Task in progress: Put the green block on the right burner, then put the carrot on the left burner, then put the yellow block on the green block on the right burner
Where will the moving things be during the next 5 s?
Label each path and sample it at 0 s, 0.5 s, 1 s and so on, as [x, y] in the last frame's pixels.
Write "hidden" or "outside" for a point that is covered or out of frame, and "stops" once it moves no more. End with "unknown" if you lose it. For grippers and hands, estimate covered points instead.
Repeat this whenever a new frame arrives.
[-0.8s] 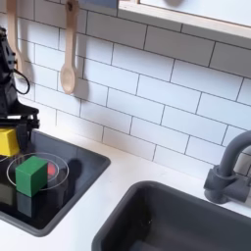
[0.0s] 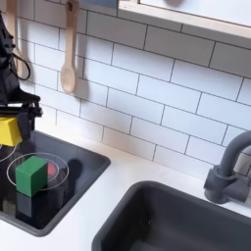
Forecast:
yellow block: [8, 131] [7, 136] [5, 142] [7, 147] [18, 147] [27, 149] [28, 151] [30, 153] stops
gripper: [9, 128] [9, 130] [7, 140] [5, 144] [18, 145] [28, 147] [30, 151] [30, 151] [31, 152] [30, 153] [29, 155]

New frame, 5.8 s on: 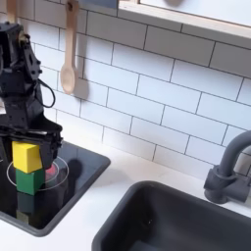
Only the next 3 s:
gripper: [28, 155] [30, 144] [34, 131] [36, 124] [27, 114] [19, 109] [2, 115]

